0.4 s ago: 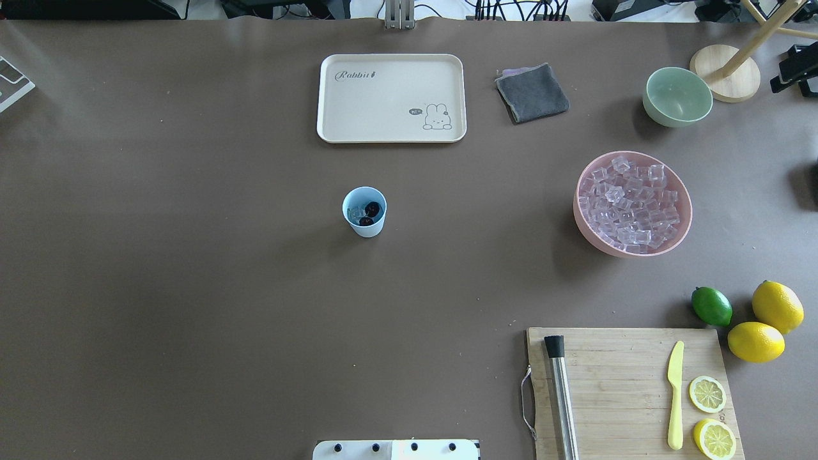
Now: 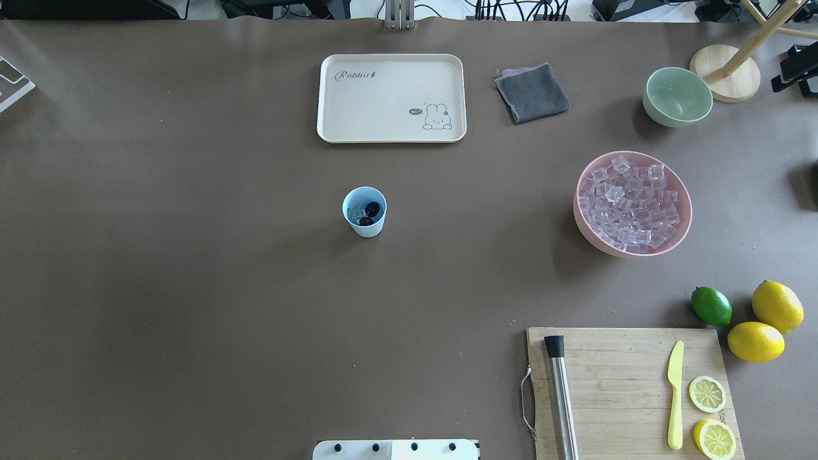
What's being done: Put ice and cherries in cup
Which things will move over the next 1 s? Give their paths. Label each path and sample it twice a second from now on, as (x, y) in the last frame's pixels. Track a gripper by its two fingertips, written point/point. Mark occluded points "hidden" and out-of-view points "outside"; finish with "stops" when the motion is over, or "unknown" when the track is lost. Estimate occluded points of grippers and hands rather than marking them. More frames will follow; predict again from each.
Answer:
robot's right gripper: (776, 86)/outside (786, 90)/outside (791, 98)/outside

